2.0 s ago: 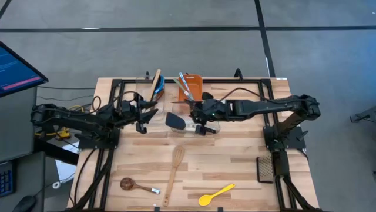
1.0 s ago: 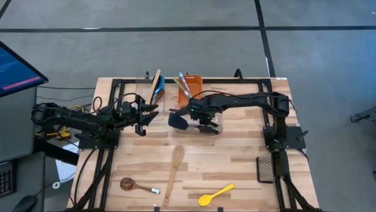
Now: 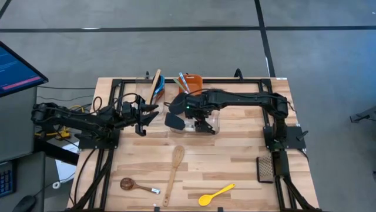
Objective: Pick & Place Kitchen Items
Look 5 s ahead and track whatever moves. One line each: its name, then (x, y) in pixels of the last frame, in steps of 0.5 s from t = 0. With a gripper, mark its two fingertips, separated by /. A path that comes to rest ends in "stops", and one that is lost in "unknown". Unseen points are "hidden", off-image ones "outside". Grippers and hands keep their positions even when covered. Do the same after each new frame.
robot's right gripper: (197, 123)/(196, 113) (219, 127)/(219, 126) (215, 126)/(215, 126) (216, 136)/(216, 136) (211, 140)/(211, 140) (209, 153)/(209, 153) (215, 179)/(215, 179) (220, 191)/(220, 190) (218, 197)/(217, 188) (221, 195)/(219, 188) (223, 192)/(222, 185)

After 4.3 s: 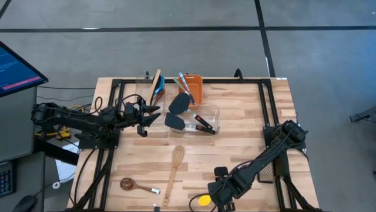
yellow spoon: (214, 196) (214, 196) (214, 196) (214, 196) (214, 195) (213, 187) (211, 180) stops
robot's left gripper: (160, 108)/(161, 113) (160, 108)/(161, 113) (160, 108)/(161, 113) (161, 108)/(161, 113) (161, 108)/(161, 113) (161, 108)/(161, 114) (161, 108)/(161, 113) (161, 108)/(161, 114) (161, 109)/(162, 114) (163, 120)/(161, 124) (172, 144)/(170, 148)
robot's right gripper: (219, 197)/(218, 188) (223, 192)/(222, 185) (224, 193)/(224, 186) (227, 191)/(227, 185) (227, 189)/(226, 183) (222, 179)/(222, 174) (221, 177)/(221, 175) (223, 179)/(223, 179) (221, 177)/(221, 177) (220, 177)/(220, 177) (223, 179)/(223, 179)

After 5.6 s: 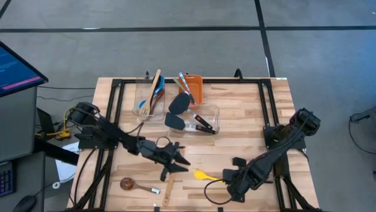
robot's left gripper: (190, 164)/(188, 169) (193, 175)/(191, 180) (191, 178)/(190, 182) (190, 179)/(189, 183) (191, 178)/(189, 182) (191, 178)/(189, 182) (190, 178)/(189, 182) (190, 179)/(189, 182) (197, 172)/(197, 172) (203, 176)/(203, 176) (209, 176)/(209, 176)

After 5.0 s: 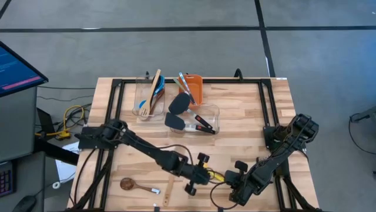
yellow spoon: (213, 174) (213, 175) (213, 175) (213, 175) (213, 175) (213, 177) (213, 178) (213, 178) (213, 174) (215, 172) (225, 168)
robot's left gripper: (209, 176)/(209, 176) (210, 169)/(209, 173) (211, 170)/(208, 178) (209, 172)/(209, 175) (209, 175)/(208, 176) (209, 176)/(209, 176) (210, 175)/(210, 175) (205, 174)/(205, 174) (203, 175)/(203, 175) (202, 172)/(202, 172) (195, 165)/(194, 167)

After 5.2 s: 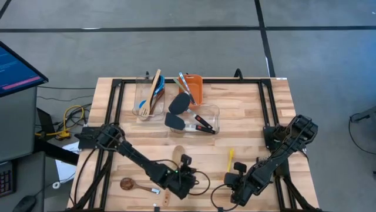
robot's left gripper: (195, 169)/(195, 169) (201, 159)/(201, 160) (204, 159)/(205, 160) (198, 162)/(198, 162) (168, 153)/(168, 153) (155, 145)/(155, 145) stops
robot's right gripper: (230, 184)/(230, 184) (230, 184)/(230, 184) (234, 175)/(234, 175) (229, 174)/(229, 174) (223, 160)/(223, 160) (226, 154)/(226, 154) (222, 162)/(222, 162) (212, 152)/(212, 152) (205, 150)/(205, 150) (225, 162)/(225, 162) (228, 166)/(229, 166)

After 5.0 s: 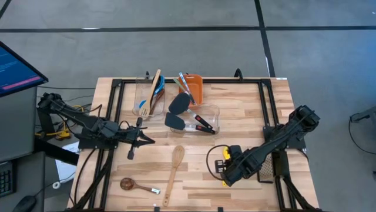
yellow spoon: (226, 164) (226, 164) (226, 164) (226, 164) (226, 164) (224, 164) (223, 163) (217, 146) (207, 126) (198, 120) (190, 125)
robot's left gripper: (155, 142)/(155, 142) (155, 142)/(155, 142) (155, 142)/(155, 142) (155, 142)/(155, 142) (155, 142)/(155, 142) (155, 142)/(155, 142) (155, 142)/(155, 142) (155, 142)/(155, 142) (157, 126)/(157, 129) (170, 116)/(171, 124) (182, 116)/(183, 126)
robot's right gripper: (228, 166)/(229, 166) (223, 165)/(231, 164) (222, 166)/(230, 165) (222, 170)/(230, 169) (223, 169)/(229, 168) (226, 169)/(227, 169) (224, 169)/(225, 168) (216, 152)/(217, 152) (206, 129)/(208, 128) (197, 118)/(198, 117) (190, 122)/(191, 122)

